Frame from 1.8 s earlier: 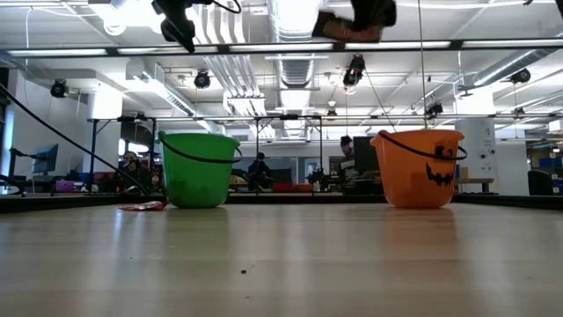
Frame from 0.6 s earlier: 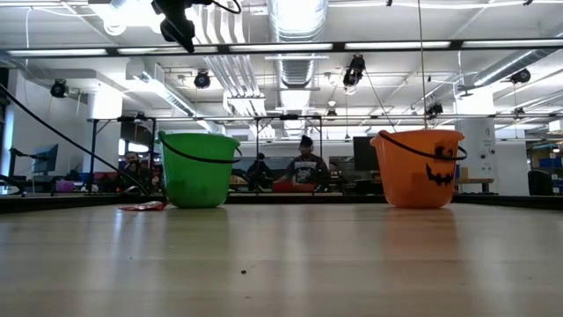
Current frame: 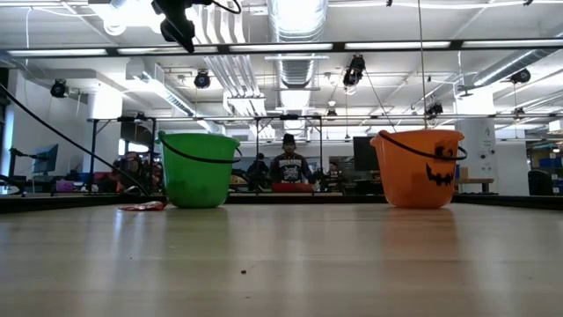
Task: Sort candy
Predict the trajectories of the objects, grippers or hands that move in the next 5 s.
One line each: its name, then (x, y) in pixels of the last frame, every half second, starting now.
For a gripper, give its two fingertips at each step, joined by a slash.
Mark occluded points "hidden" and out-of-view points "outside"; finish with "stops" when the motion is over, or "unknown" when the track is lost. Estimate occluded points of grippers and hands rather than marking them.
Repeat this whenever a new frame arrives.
robot's left gripper: (191, 51)/(189, 40) (191, 51)/(189, 40) (191, 51)/(189, 40) (179, 45)/(177, 37) (122, 54)/(120, 41) (68, 88)/(75, 69) (29, 117)/(42, 105) outside outside outside outside
robot's right gripper: outside outside outside outside (498, 39)/(500, 44) (459, 43)/(461, 46) (441, 37)/(441, 39) (435, 37)/(434, 38) (437, 35)/(434, 36) (443, 35)/(440, 37) (443, 35)/(440, 37)

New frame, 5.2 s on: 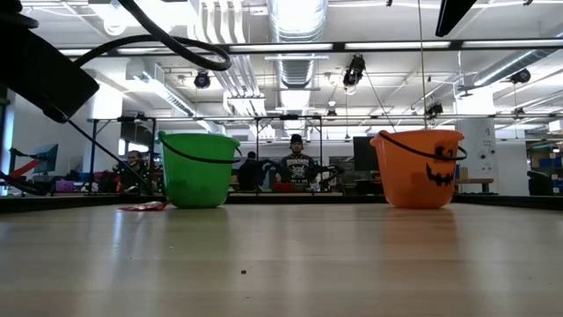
red candy packet: hidden hidden hidden (42, 58) (119, 79) (206, 51) (234, 33) (253, 18) (272, 2) hidden hidden
robot's left gripper: outside outside outside outside (116, 79)/(116, 79) (195, 63)/(195, 63) (238, 10)/(238, 10) (260, 1)/(260, 1) outside outside outside
robot's right gripper: (443, 35)/(440, 37) (443, 35)/(439, 37) (443, 35)/(439, 37) (444, 35)/(439, 37) (450, 33)/(445, 37) (442, 38)/(438, 42) outside outside outside outside outside

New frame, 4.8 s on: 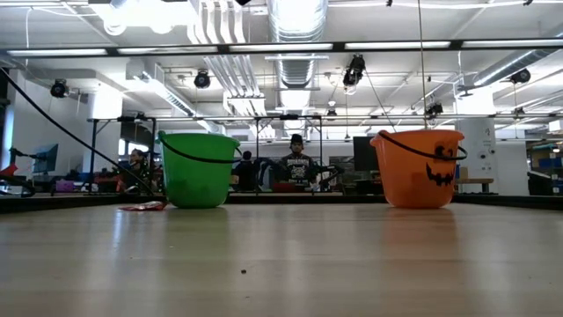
red candy packet: hidden hidden hidden hidden hidden (370, 53) (397, 82) (417, 105) (427, 121) (421, 122) (417, 122)
robot's left gripper: outside outside outside outside outside (222, 48)/(220, 41) (196, 56)/(193, 49) (189, 57)/(185, 51) (181, 59)/(177, 52) stops
robot's right gripper: outside outside outside outside outside (371, 51)/(371, 51) (394, 76)/(394, 76) (413, 102)/(414, 102) (422, 118)/(423, 118) (416, 117)/(416, 117) (414, 118)/(414, 118)

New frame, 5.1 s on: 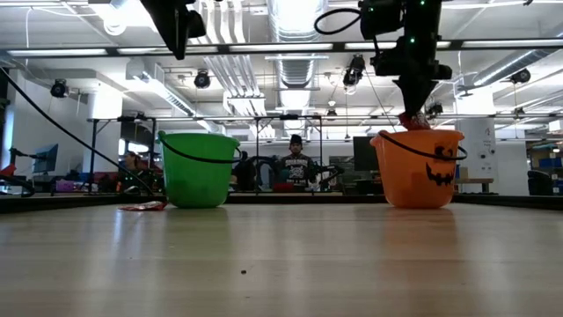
robot's left gripper: (179, 59)/(173, 52) (166, 60)/(161, 53) (167, 60)/(163, 53) (167, 60)/(164, 53) (167, 60)/(163, 53) (166, 60)/(162, 53) (166, 60)/(162, 53) (167, 60)/(162, 53) (165, 60)/(161, 54) (154, 48)/(150, 40) (75, 33)/(70, 18)
robot's right gripper: (411, 118)/(411, 118) (411, 117)/(411, 117) (410, 114)/(411, 114) (409, 116)/(410, 115) (416, 121)/(416, 121) (403, 111)/(404, 111) (385, 79)/(386, 80) (385, 79)/(386, 80) (387, 84)/(390, 87) (361, 60)/(367, 72) (352, 51)/(356, 64)

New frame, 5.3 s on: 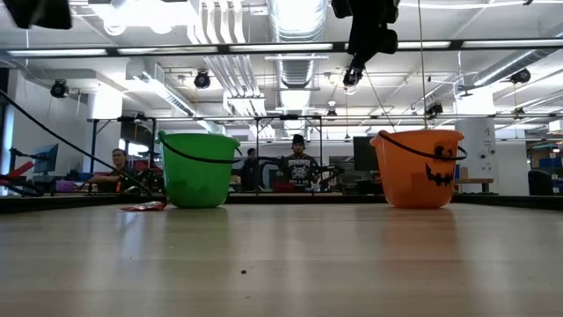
robot's left gripper: (21, 25)/(12, 6) outside outside outside outside outside outside outside outside outside outside
robot's right gripper: (351, 55)/(356, 66) (370, 60)/(374, 71) (382, 63)/(382, 73) (383, 63)/(381, 73) (386, 63)/(383, 73) (388, 63)/(386, 73) (388, 63)/(387, 73) (391, 63)/(389, 73) (394, 58)/(392, 69) (394, 57)/(392, 68) (399, 41)/(393, 57)

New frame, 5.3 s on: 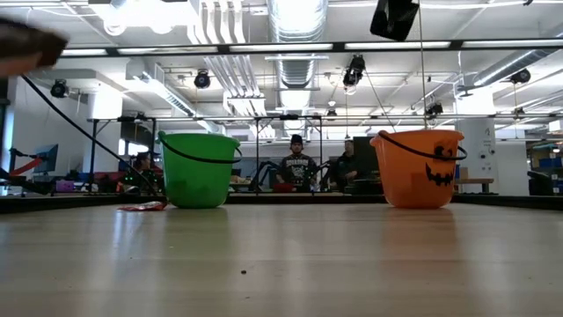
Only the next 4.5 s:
brown candy packet: (16, 48) (44, 1) hidden hidden (157, 0) (164, 0) (172, 0) hidden hidden hidden
robot's right gripper: outside/(393, 18) outside outside outside outside outside outside outside outside outside

